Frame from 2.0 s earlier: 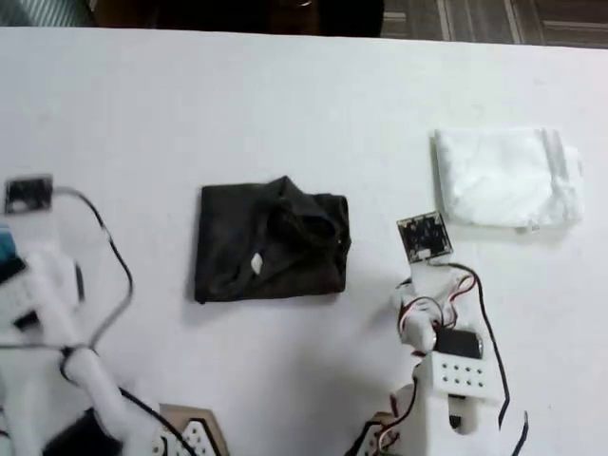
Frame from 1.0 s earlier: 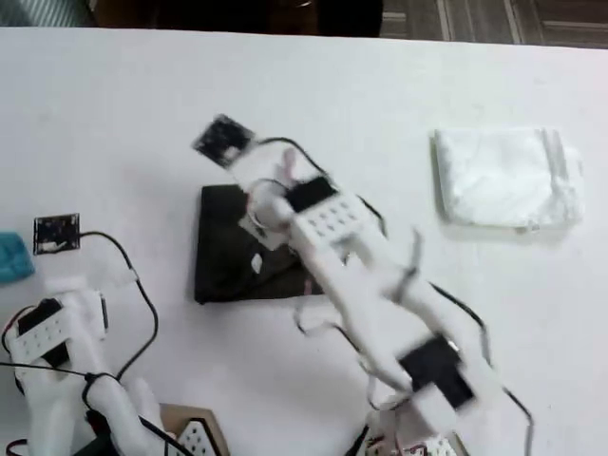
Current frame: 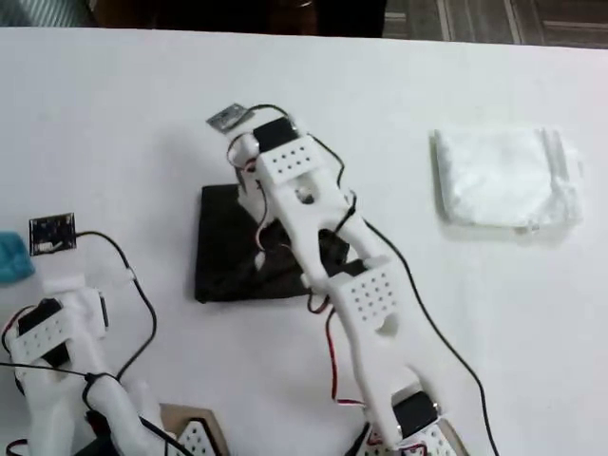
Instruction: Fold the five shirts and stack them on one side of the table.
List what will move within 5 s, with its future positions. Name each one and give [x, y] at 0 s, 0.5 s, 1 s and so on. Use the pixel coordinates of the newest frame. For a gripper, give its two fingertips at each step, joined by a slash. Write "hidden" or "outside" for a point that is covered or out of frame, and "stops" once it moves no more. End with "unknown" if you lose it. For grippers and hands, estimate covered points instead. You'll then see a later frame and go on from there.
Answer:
dark green shirt: [272, 242] [272, 243] [273, 244] [274, 244] [281, 240] [287, 236] [292, 235] [292, 238] stops
left gripper: [87, 311]/[71, 313] [87, 311]/[71, 313] [87, 311]/[71, 313] [87, 311]/[71, 313] [87, 311]/[71, 313] [87, 311]/[71, 313] [87, 311]/[71, 313] [87, 311]/[71, 313] [108, 287]/[92, 287] [148, 274]/[133, 271] [191, 278]/[178, 272]
right gripper: [259, 219]/[271, 213] [263, 225]/[275, 219] [267, 231]/[278, 224] [271, 237]/[282, 230] [296, 219]/[308, 213] [322, 201]/[334, 197] [330, 199]/[342, 195] [336, 250]/[348, 245] [352, 277]/[364, 271] [357, 266]/[370, 261] [359, 250]/[372, 246]

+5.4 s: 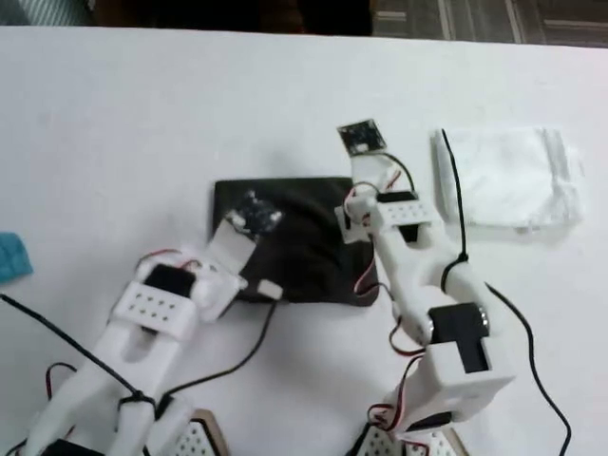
left gripper: [226, 281]/[214, 274] [227, 282]/[214, 275] [228, 284]/[215, 277] [232, 295]/[219, 286] [222, 288]/[209, 281] [224, 256]/[210, 250] [231, 219]/[218, 216] [228, 206]/[214, 204] [216, 187]/[199, 185] [185, 189]/[163, 187] [152, 243]/[128, 241]
right gripper: [361, 237]/[373, 234] [361, 236]/[373, 233] [361, 235]/[373, 232] [361, 235]/[373, 232] [362, 235]/[374, 233] [369, 253]/[381, 249] [368, 292]/[380, 286] [367, 303]/[380, 295] [370, 289]/[389, 281] [358, 254]/[388, 246] [334, 239]/[366, 231]

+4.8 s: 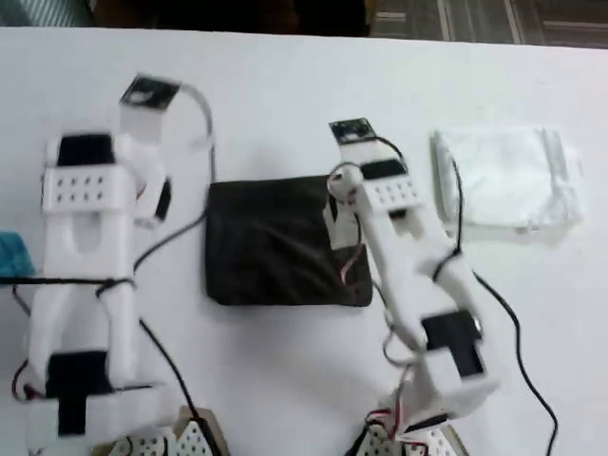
dark green shirt: [287, 241] [287, 241] [286, 242] [287, 241] [388, 197] [489, 152] [510, 171] [514, 175] stops
left gripper: [161, 220]/[135, 219] [139, 276]/[117, 276] [141, 290]/[124, 290] stops
right gripper: [336, 242]/[369, 234] [331, 235]/[363, 228] [329, 237]/[343, 234] [332, 233]/[344, 229] [420, 182]/[432, 181] [508, 132]/[520, 134] [556, 159]/[567, 160] [559, 168]/[570, 169] [553, 164]/[576, 168] [537, 167]/[566, 172] [542, 155]/[572, 160]

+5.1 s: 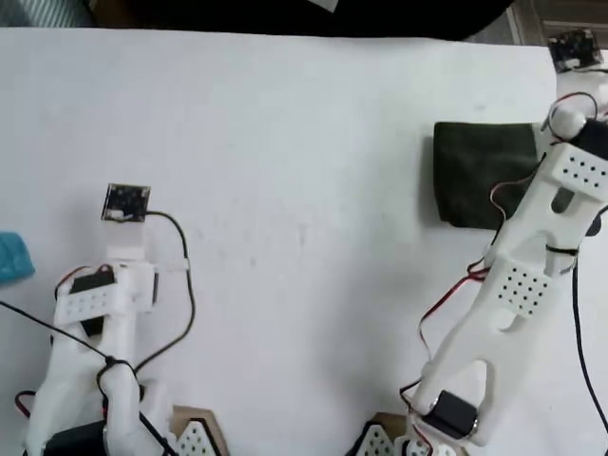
teal printed shirt: [12, 257] [12, 257] [12, 257] [12, 257] [12, 257] [12, 257] [13, 257] [14, 256] [26, 245] [81, 213] [147, 222]
left gripper: [140, 289]/[123, 289] [140, 289]/[123, 289] [140, 289]/[123, 289] [129, 289]/[113, 289] [114, 289]/[98, 290] outside outside outside outside [77, 188]/[64, 194] [130, 198]/[113, 198]
right gripper: [542, 152]/[573, 158] [549, 148]/[579, 153] [406, 248]/[425, 243] [363, 293]/[375, 286] stops

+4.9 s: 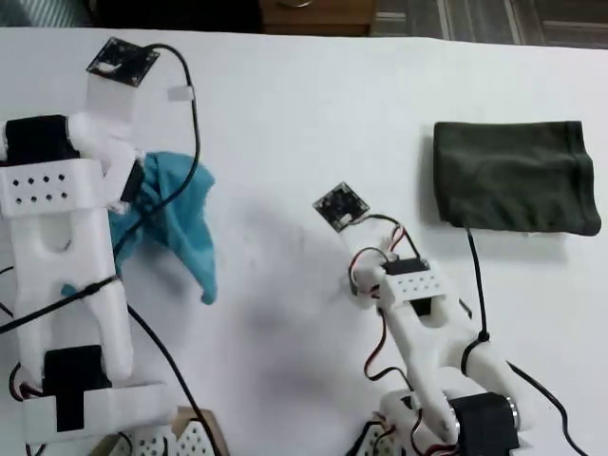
teal printed shirt: [144, 217] [157, 243] [161, 250] [161, 250] [161, 250] [161, 250] [165, 246] [185, 241] [201, 237] stops
left gripper: [132, 193]/[120, 193] [121, 217]/[85, 221] [111, 250]/[74, 256] [83, 271]/[51, 282] [78, 278]/[47, 288] [69, 278]/[54, 283] [90, 229]/[78, 232] [192, 196]/[178, 194] [279, 193]/[254, 188] [248, 191]/[208, 187] [148, 197]/[110, 199]
right gripper: [362, 294]/[374, 288] [362, 294]/[374, 288] [362, 294]/[374, 288] [362, 294]/[374, 288] [362, 294]/[374, 288] [362, 294]/[374, 288] [362, 294]/[374, 288] [365, 289]/[378, 283] [378, 278]/[396, 273] [377, 273]/[402, 269] [351, 259]/[377, 251]

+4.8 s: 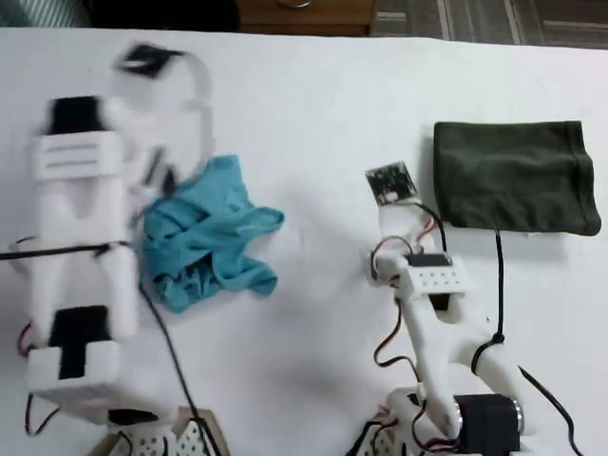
teal printed shirt: [204, 237] [204, 237] [203, 239] [201, 242] [208, 239] [239, 228] [271, 231] [302, 235] [309, 235] stops
left gripper: [173, 189]/[136, 190] [110, 210]/[72, 212] [58, 227]/[20, 230] [57, 228]/[19, 231] [59, 230]/[21, 232] [83, 239]/[44, 236] [155, 233]/[119, 223] [227, 226]/[195, 210] [256, 234]/[225, 219] [268, 241]/[241, 230] [257, 230]/[245, 226]
right gripper: [374, 272]/[402, 267] [315, 241]/[340, 228] [261, 223]/[283, 204] [246, 233]/[262, 219] [262, 219]/[272, 212] [332, 190]/[343, 186] [387, 191]/[398, 188] [442, 192]/[453, 190] [453, 192]/[465, 191] stops

